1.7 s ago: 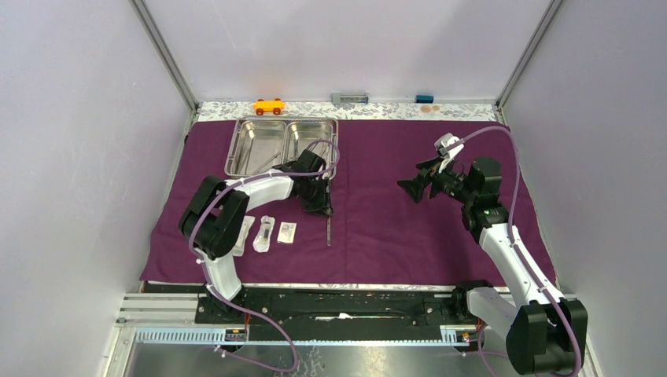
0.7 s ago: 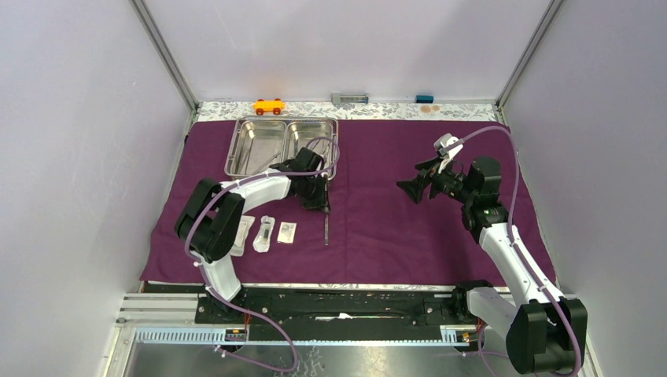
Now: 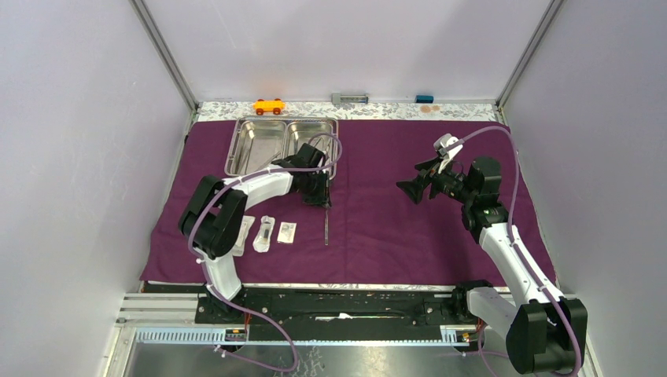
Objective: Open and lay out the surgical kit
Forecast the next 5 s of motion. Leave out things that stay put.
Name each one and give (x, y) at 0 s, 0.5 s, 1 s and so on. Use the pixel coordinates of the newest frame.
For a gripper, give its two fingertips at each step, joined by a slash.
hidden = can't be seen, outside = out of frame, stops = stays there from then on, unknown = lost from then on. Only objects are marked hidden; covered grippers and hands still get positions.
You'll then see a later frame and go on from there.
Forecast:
slim metal surgical instrument: (326, 222) (327, 222) (329, 222) (339, 216) (350, 207) (358, 199) (358, 194) (355, 193) (355, 192) (355, 191) (363, 179)
robot's left gripper: (325, 207)/(330, 207) (326, 209)/(328, 209) (330, 209)/(330, 209) (346, 204)/(346, 204) (355, 189)/(355, 189) (360, 182)/(360, 182) (359, 182)/(359, 182) (355, 178)/(355, 178) (355, 178)/(355, 178) (354, 177)/(354, 177) (351, 158)/(360, 165)
robot's right gripper: (397, 182)/(415, 166) (397, 183)/(415, 166) (397, 183)/(414, 166) (380, 200)/(391, 180) (362, 218)/(369, 196) (359, 221)/(365, 199) (360, 213)/(361, 207) (358, 212)/(360, 200) (357, 217)/(358, 204) (357, 213)/(357, 213) (363, 192)/(363, 192)

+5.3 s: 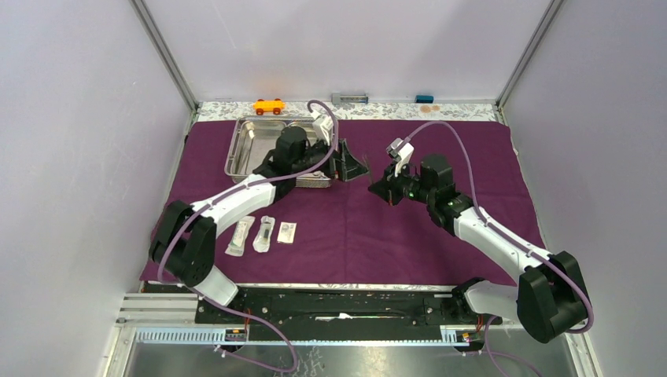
slim metal surgical instrument: (368, 172) (370, 172) (372, 172) (368, 183) (368, 190) (370, 192) (374, 184) (378, 175) stops
robot's left gripper: (353, 164)/(368, 169) (360, 149)/(376, 152) (372, 161)/(375, 162) (376, 172)/(376, 172) (373, 180)/(374, 181) (373, 177)/(375, 183) (364, 160)/(376, 163) (377, 162)/(383, 163) (380, 164)/(382, 164) (376, 164)/(384, 164) (381, 166)/(381, 166)
robot's right gripper: (369, 188)/(369, 188) (372, 187)/(372, 187) (373, 188)/(373, 188) (365, 197)/(374, 184) (362, 207)/(366, 195) (363, 200)/(363, 199) (370, 187)/(371, 187) (377, 186)/(377, 185) stops

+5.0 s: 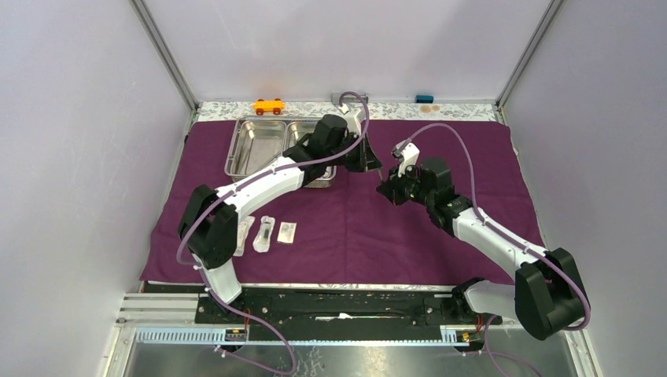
slim metal surgical instrument: (379, 174) (354, 194) (323, 218) (321, 224) (325, 223) stops
robot's left gripper: (381, 166)/(381, 166) (354, 191)/(354, 191) (321, 210)/(321, 210) (325, 218)/(325, 218) (329, 213)/(329, 213) (329, 218)/(329, 218) (327, 220)/(329, 219) (326, 220)/(330, 219) (326, 219)/(332, 218) (325, 219)/(331, 218) (325, 214)/(330, 214)
robot's right gripper: (378, 188)/(379, 187) (371, 190)/(387, 174) (384, 186)/(401, 171) (383, 188)/(400, 174) stops

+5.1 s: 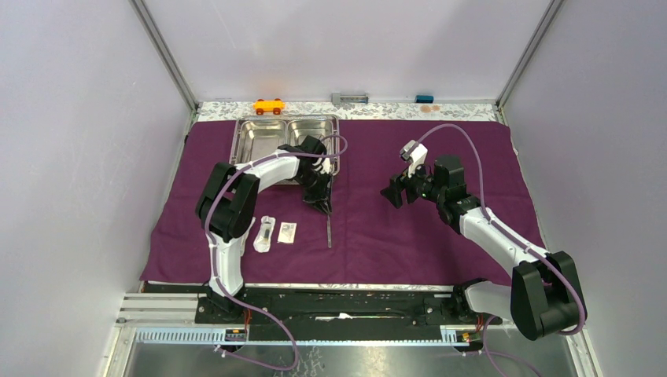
slim metal surgical instrument: (329, 226) (329, 224) (328, 223) (344, 211) (363, 196) (368, 189) (368, 187) (374, 178) (376, 176) (373, 184) (372, 194)
robot's left gripper: (326, 213)/(330, 213) (329, 213)/(331, 213) (334, 210)/(334, 210) (351, 194)/(351, 194) (367, 179)/(367, 179) (369, 174)/(369, 174) (368, 171)/(368, 171) (367, 163)/(380, 169) (383, 162)/(386, 163) (383, 174)/(384, 174) (380, 188)/(380, 189)
robot's right gripper: (381, 192)/(397, 177) (381, 192)/(397, 177) (380, 192)/(396, 177) (372, 208)/(381, 188) (363, 217)/(368, 194) (364, 214)/(366, 201) (366, 206)/(366, 206) (374, 189)/(374, 189) (376, 191)/(376, 191) (367, 202)/(379, 183) (364, 212)/(368, 198)

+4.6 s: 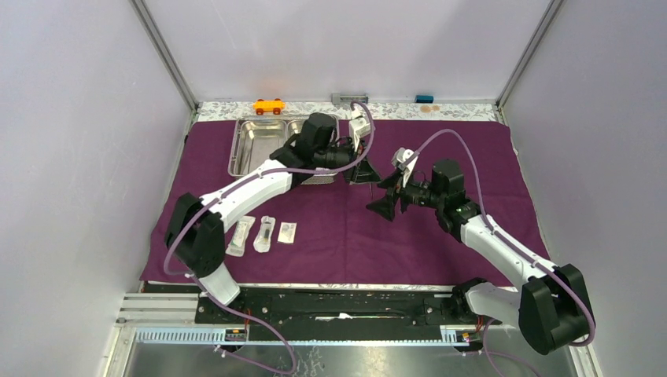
slim metal surgical instrument: (371, 188) (372, 196) (373, 193) (380, 178) (386, 176) (383, 179) (336, 210) (325, 223) stops
robot's left gripper: (381, 180)/(382, 180) (381, 188)/(381, 189) (379, 174)/(383, 183) (376, 165)/(387, 168) (386, 168)/(390, 168) (384, 173)/(384, 173) (340, 203)/(340, 203) (328, 219)/(328, 219) (327, 218)/(327, 218) (323, 219)/(326, 218) (322, 218)/(327, 218)
robot's right gripper: (366, 206)/(377, 186) (364, 211)/(366, 200) (366, 200)/(366, 200) (376, 188)/(376, 188) (382, 189)/(382, 188) (375, 194)/(388, 184) (385, 187)/(401, 173) stops

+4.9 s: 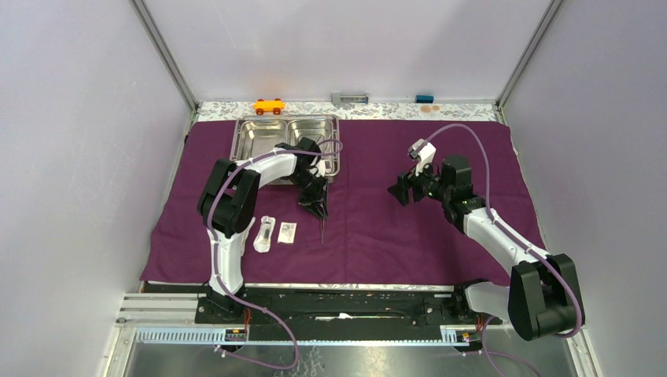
slim metal surgical instrument: (322, 224) (325, 224) (324, 223) (329, 221) (343, 210) (360, 200) (364, 192) (366, 184) (364, 185) (357, 191) (333, 212)
robot's left gripper: (322, 218)/(327, 218) (322, 218)/(327, 217) (324, 217)/(326, 217) (331, 215)/(331, 215) (348, 201)/(348, 201) (364, 185)/(364, 185) (364, 178)/(366, 180) (362, 163)/(371, 169) (366, 169)/(368, 170) (363, 176)/(363, 176) (336, 198)/(336, 198)
robot's right gripper: (388, 189)/(404, 176) (388, 189)/(404, 176) (388, 189)/(403, 177) (386, 190)/(401, 177) (367, 212)/(376, 191) (359, 218)/(364, 199) (362, 203)/(362, 203) (364, 200)/(364, 200) (365, 201)/(365, 201) (361, 204)/(371, 193) (370, 195)/(385, 179)

